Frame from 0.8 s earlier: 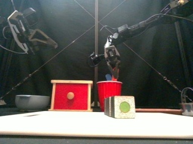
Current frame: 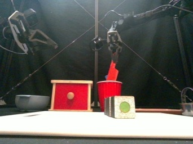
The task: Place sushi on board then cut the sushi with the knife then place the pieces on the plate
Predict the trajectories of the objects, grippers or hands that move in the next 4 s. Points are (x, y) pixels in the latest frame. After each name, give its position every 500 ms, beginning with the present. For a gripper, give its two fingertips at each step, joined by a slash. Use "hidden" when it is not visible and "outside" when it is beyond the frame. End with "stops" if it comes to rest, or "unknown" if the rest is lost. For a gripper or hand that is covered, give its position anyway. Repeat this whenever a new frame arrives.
red plastic knife: (113, 72) (112, 51) (113, 40) (116, 43) (117, 47) (114, 53) (113, 58) (112, 61) (112, 63)
robot's left gripper: (52, 44)/(52, 44) (52, 44)/(52, 44) (57, 36)/(57, 36) (58, 29)/(58, 29) (63, 29)/(60, 18) (71, 41)/(68, 27) (80, 62)/(79, 50) (85, 67)/(86, 57) (86, 68)/(86, 60)
robot's right gripper: (113, 60)/(114, 61) (118, 37)/(119, 38) (125, 29)/(125, 30) (135, 35)/(135, 36) (138, 37)/(137, 38) (136, 44)/(135, 46) (134, 47)/(134, 49) (134, 49)/(133, 51) (134, 50)/(133, 51)

